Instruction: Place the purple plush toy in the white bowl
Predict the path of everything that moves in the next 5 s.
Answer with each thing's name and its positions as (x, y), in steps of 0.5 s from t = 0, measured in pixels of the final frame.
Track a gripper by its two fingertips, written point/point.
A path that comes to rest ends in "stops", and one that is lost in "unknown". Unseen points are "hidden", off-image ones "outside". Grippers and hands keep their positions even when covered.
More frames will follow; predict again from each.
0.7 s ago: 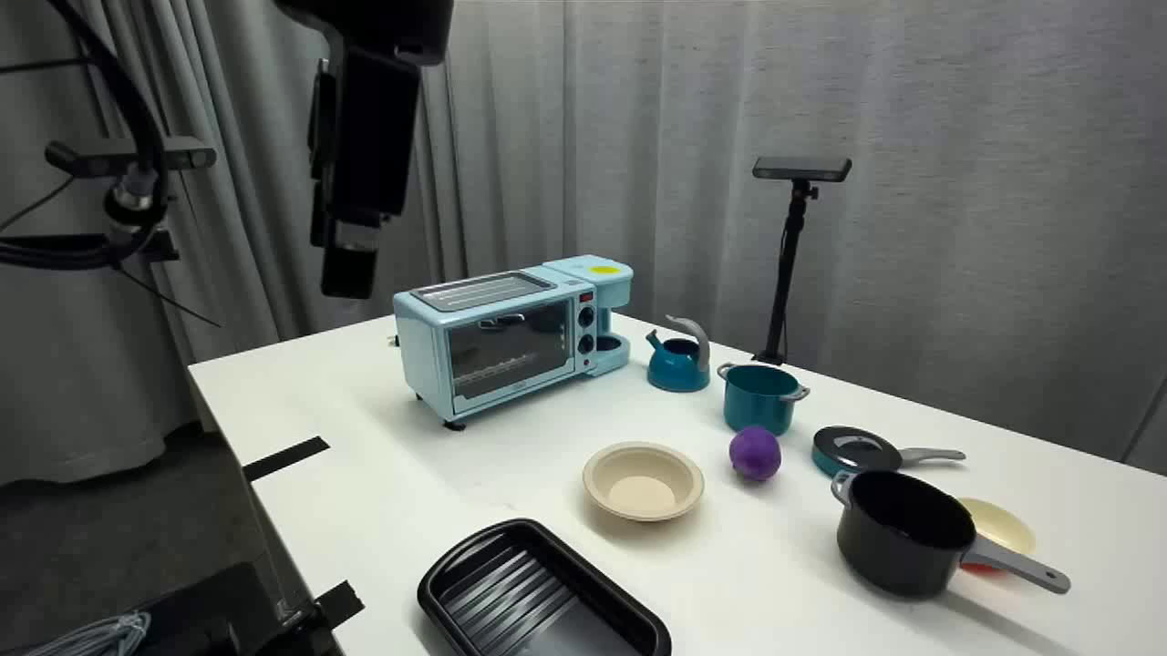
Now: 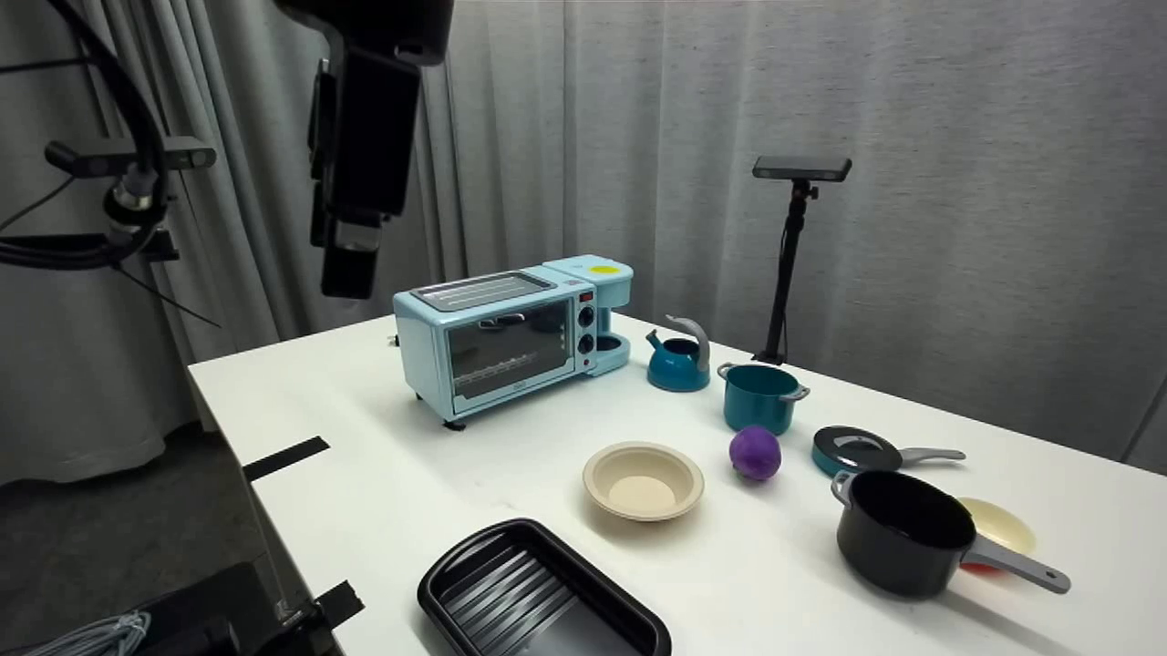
purple plush toy: (755, 454) (755, 454) (755, 454) (755, 454) (755, 454) (755, 454) (755, 454) (755, 454) (756, 454) (760, 454) (766, 432)
gripper: (345, 297)/(331, 252) (345, 297)/(331, 252) (345, 297)/(331, 252) (345, 297)/(331, 252) (395, 293)/(370, 252) (574, 287)/(525, 261) (705, 326)/(651, 301) (769, 391)/(716, 364) (783, 455)/(733, 426) (790, 465)/(753, 443) (772, 445)/(760, 438)

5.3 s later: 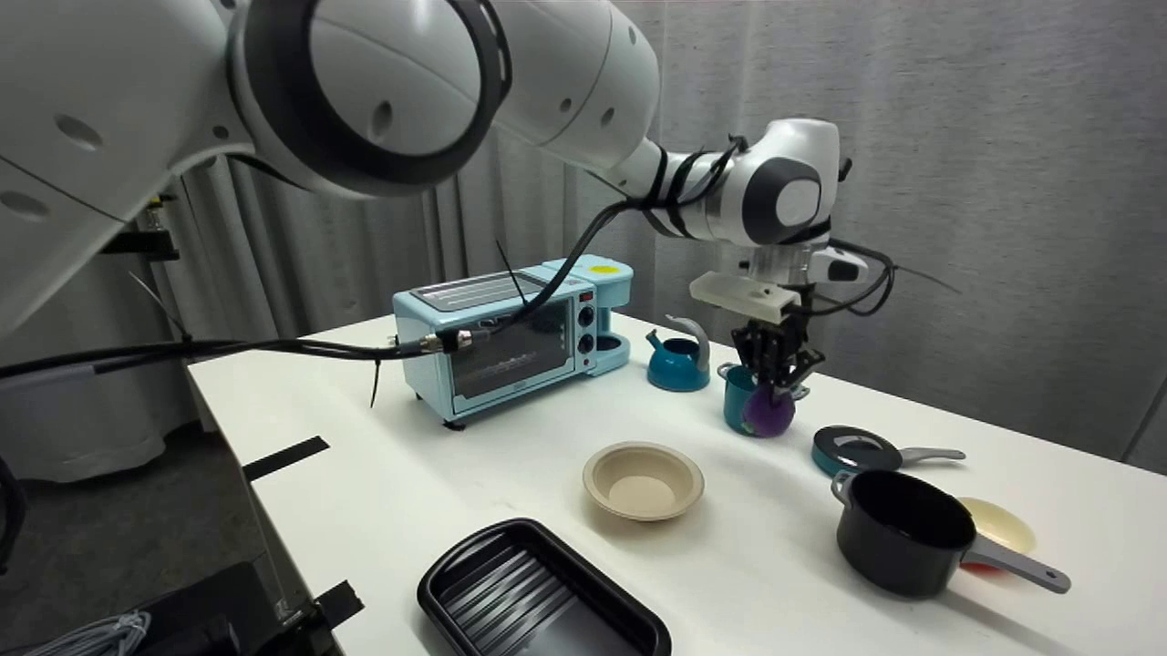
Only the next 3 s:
purple plush toy: (768, 410) (735, 369) (700, 386) (665, 432) (630, 479) stops
gripper: (773, 411)/(765, 407) (752, 343)/(743, 339) (689, 405)/(681, 401) (644, 465)/(636, 460) (637, 484)/(612, 473) (651, 473)/(600, 451) (671, 430)/(616, 408)

